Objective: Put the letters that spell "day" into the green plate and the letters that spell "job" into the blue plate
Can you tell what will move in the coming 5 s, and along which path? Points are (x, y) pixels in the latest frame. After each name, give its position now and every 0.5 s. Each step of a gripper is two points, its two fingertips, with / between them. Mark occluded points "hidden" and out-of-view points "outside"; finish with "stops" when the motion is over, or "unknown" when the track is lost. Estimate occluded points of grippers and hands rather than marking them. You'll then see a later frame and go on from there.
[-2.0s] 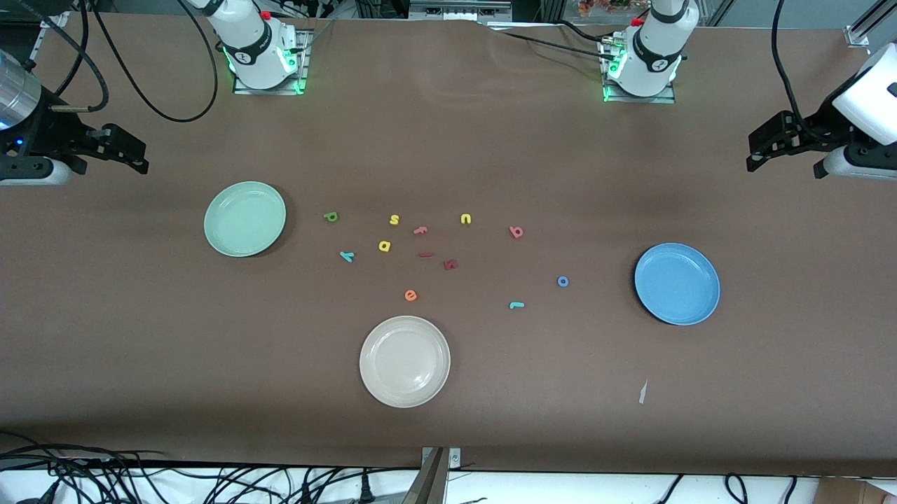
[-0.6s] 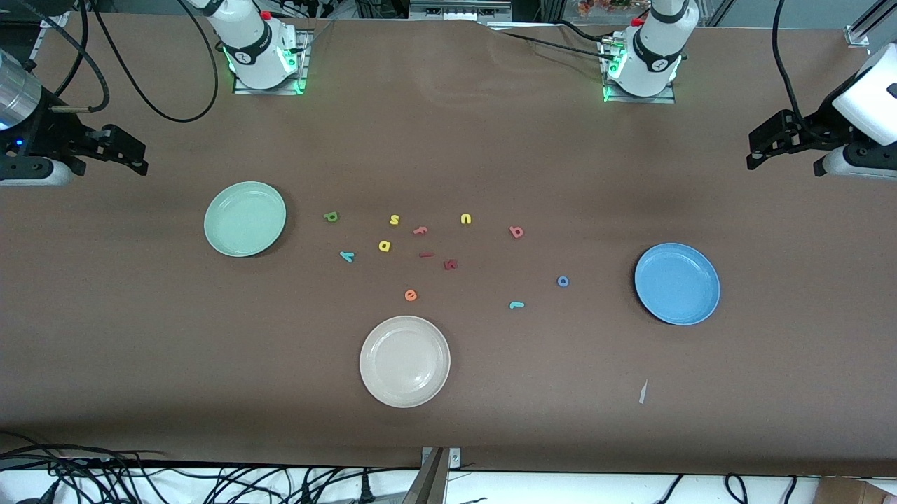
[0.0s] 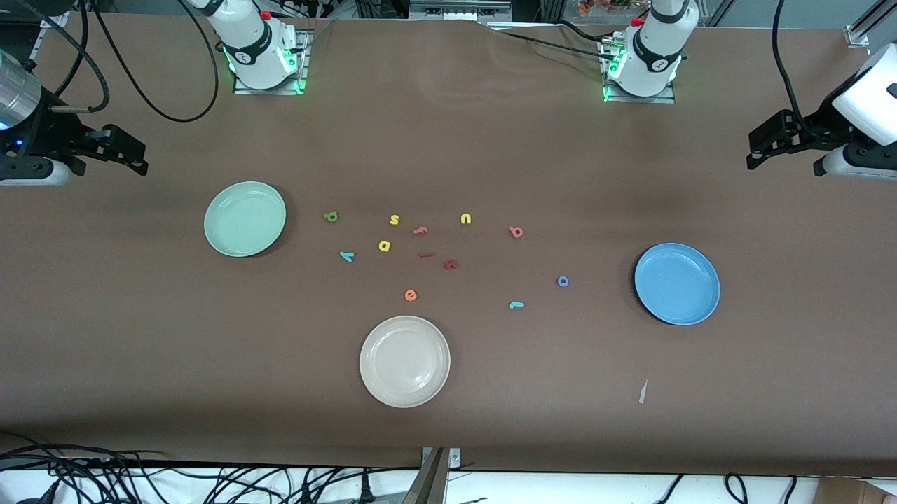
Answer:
robot's right gripper: (86, 170)/(143, 170) (86, 170)/(143, 170) (86, 170)/(143, 170) (86, 170)/(143, 170) (86, 170)/(143, 170) (86, 170)/(143, 170) (85, 170)/(142, 170) (85, 170)/(142, 170) (86, 169)/(142, 169) (97, 166)/(152, 166) (143, 182)/(196, 180)

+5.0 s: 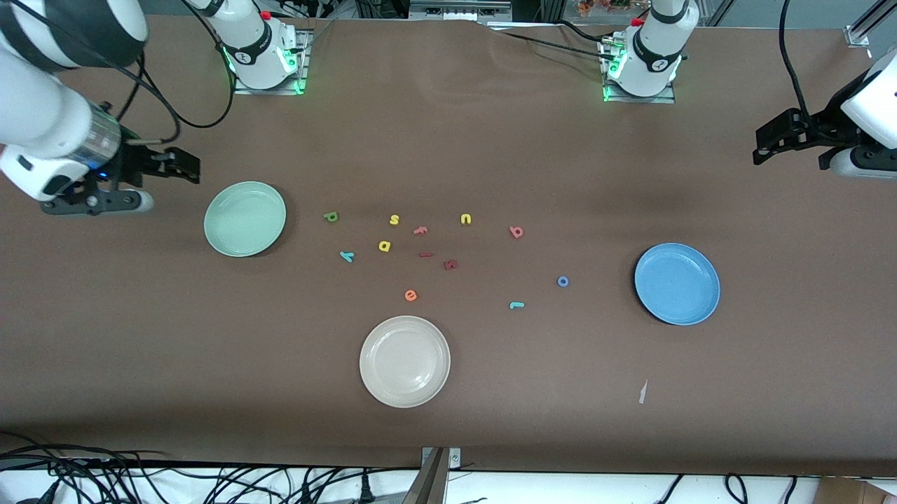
yellow letter a: (384, 246) (384, 246) (384, 246) (384, 246) (384, 246) (384, 246) (384, 246) (368, 247) (319, 235) (259, 219) (256, 213)
robot's left gripper: (757, 158)/(817, 163) (756, 157)/(816, 162) (749, 156)/(809, 161) (744, 154)/(804, 161) (745, 154)/(805, 160) (745, 154)/(805, 160) (745, 154)/(805, 160) (744, 156)/(803, 162) (656, 199)/(706, 211) (617, 230)/(660, 245) (574, 260)/(611, 276)
robot's right gripper: (143, 182)/(196, 180) (249, 202)/(296, 205) (334, 224)/(370, 233) (365, 234)/(388, 241) (370, 239)/(393, 245) (370, 242)/(392, 247) (378, 244)/(390, 247) (368, 246)/(378, 249) (307, 235)/(319, 237) (243, 222)/(255, 222) (247, 206)/(261, 206)

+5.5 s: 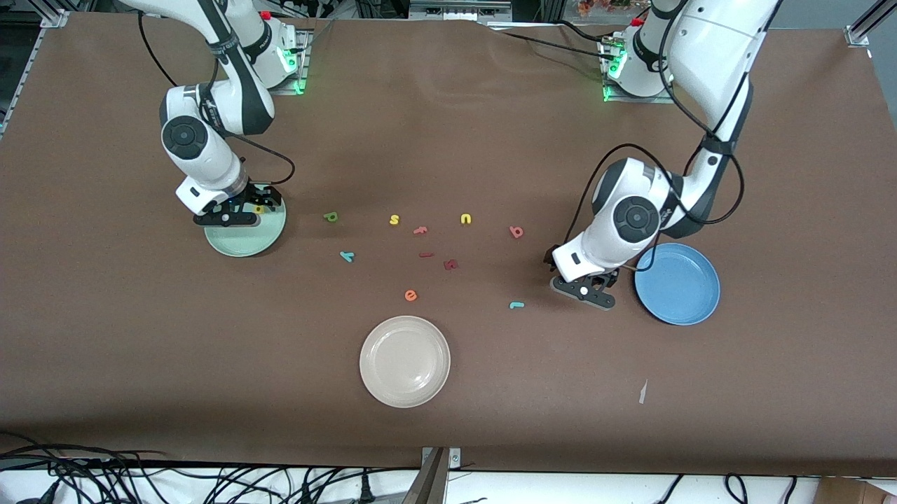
green letter d: (331, 216) hidden hidden hidden hidden hidden hidden hidden (235, 211) hidden hidden
robot's left gripper: (553, 267)/(588, 281) (543, 271)/(577, 284) (545, 272)/(576, 283) (554, 277)/(573, 284) (557, 278)/(567, 282) (596, 288)/(607, 292) (668, 276)/(680, 279) (664, 271)/(688, 278) (593, 258)/(627, 270) (522, 230)/(557, 239) (495, 219)/(528, 228)
robot's right gripper: (234, 209)/(271, 209) (286, 210)/(323, 217) (315, 215)/(344, 226) (318, 213)/(341, 225) (328, 215)/(341, 223) (321, 214)/(330, 218) (241, 214)/(252, 217) (227, 204)/(238, 206) (216, 202)/(246, 208) (252, 220)/(289, 227) (312, 237)/(344, 253)

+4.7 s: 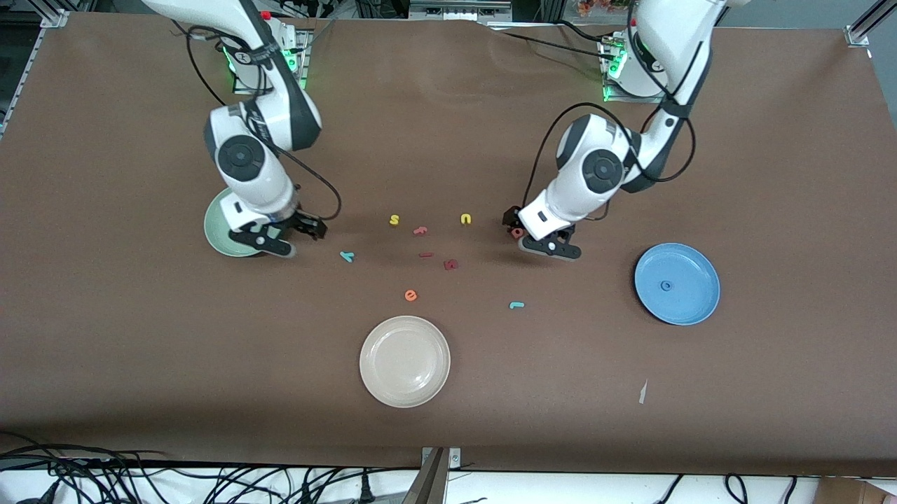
teal letter y: (346, 256) hidden hidden hidden hidden hidden hidden hidden hidden (254, 227) (254, 227)
red letter b: (516, 232) hidden hidden hidden hidden hidden hidden hidden (630, 281) (652, 289) (667, 293)
robot's left gripper: (510, 228)/(544, 236) (494, 216)/(527, 225) (503, 222)/(530, 228) (506, 225)/(526, 230) (509, 227)/(521, 230) (509, 228)/(522, 232) (513, 231)/(518, 232) (541, 252)/(546, 253) (635, 271)/(641, 272) (644, 266)/(657, 271) (606, 263)/(629, 272)
robot's right gripper: (278, 226)/(314, 237) (320, 240)/(351, 257) (334, 246)/(360, 262) (337, 251)/(359, 264) (343, 255)/(355, 262) (299, 247)/(314, 253) (239, 232)/(254, 234) (233, 223)/(257, 226) (225, 220)/(262, 223) (195, 221)/(239, 222) (118, 214)/(170, 216)

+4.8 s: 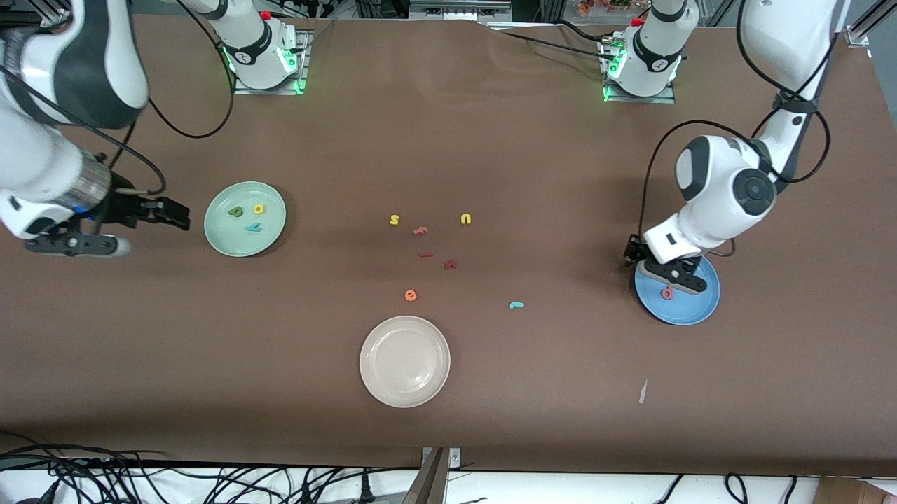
robot's left gripper: (627, 263)/(648, 272) (553, 262)/(579, 273) (519, 274)/(547, 289) (512, 288)/(541, 305) (503, 288)/(531, 305) (504, 293)/(532, 309) (503, 295)/(523, 307) (507, 299)/(519, 306) (517, 305)/(522, 308) (537, 318)/(543, 321) (611, 301)/(617, 304)
robot's right gripper: (137, 223)/(185, 225) (106, 212)/(158, 214) (105, 212)/(158, 211) (97, 207)/(151, 204) (84, 180)/(138, 178) (82, 181)/(136, 179) (79, 180)/(133, 178) (65, 177)/(121, 176) stops

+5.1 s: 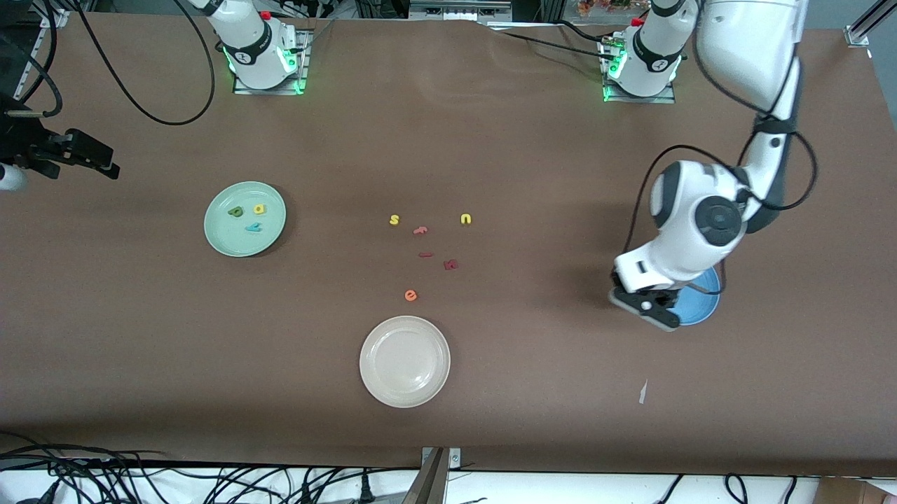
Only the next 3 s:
robot's left gripper: (625, 297)/(631, 300) (670, 280)/(676, 284) (658, 269)/(683, 285) (661, 246)/(696, 268) (707, 215)/(751, 239) (760, 153)/(815, 178) (747, 127)/(806, 135)

